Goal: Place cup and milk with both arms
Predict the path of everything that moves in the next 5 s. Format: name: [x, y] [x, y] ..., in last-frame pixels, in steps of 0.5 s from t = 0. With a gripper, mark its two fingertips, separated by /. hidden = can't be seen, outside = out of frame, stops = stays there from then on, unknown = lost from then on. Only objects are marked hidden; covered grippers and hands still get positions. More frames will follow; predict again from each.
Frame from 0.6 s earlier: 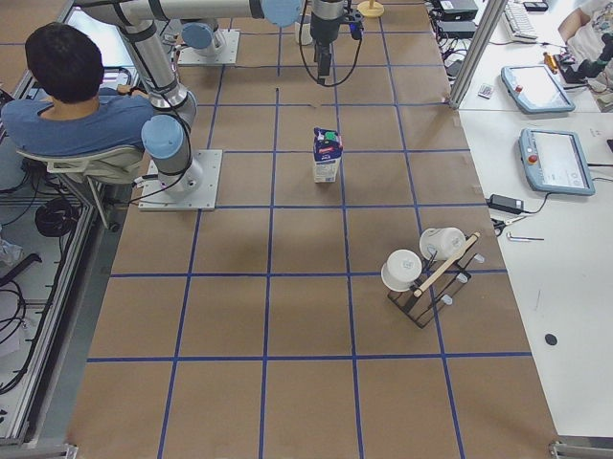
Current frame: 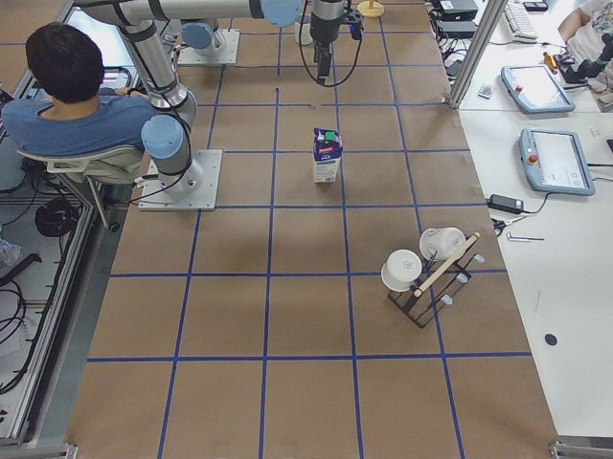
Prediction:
right gripper: [322, 84]/[322, 77] [322, 84]/[322, 77] [322, 85]/[322, 77] [323, 86]/[323, 78] [328, 91]/[328, 84] [331, 101]/[331, 94] [331, 117]/[331, 109] [331, 132]/[331, 124] [332, 142]/[332, 133] [334, 147]/[334, 137] [334, 147]/[334, 138]

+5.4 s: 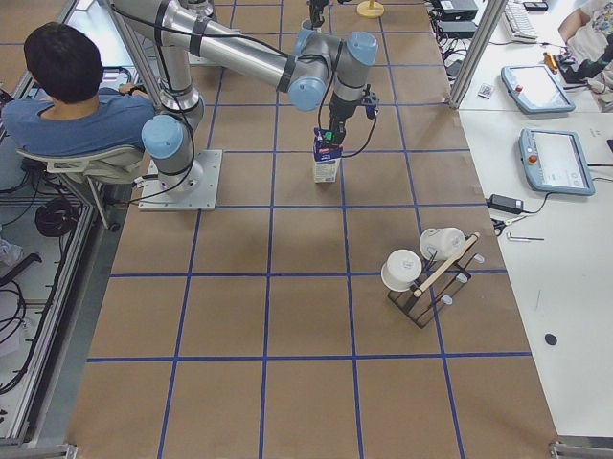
blue and white milk carton: [328, 155] [331, 154] [334, 153] [335, 152] [334, 147] [328, 130] [321, 113] [317, 102] stops
white cup: [309, 32] hidden hidden hidden [309, 99] stops
right gripper: [334, 146]/[334, 139] [337, 144]/[337, 137] [340, 142]/[340, 135] [342, 141]/[342, 134] [340, 135]/[340, 129] [333, 117]/[333, 111] [327, 99]/[327, 93] [322, 88]/[322, 82] stops

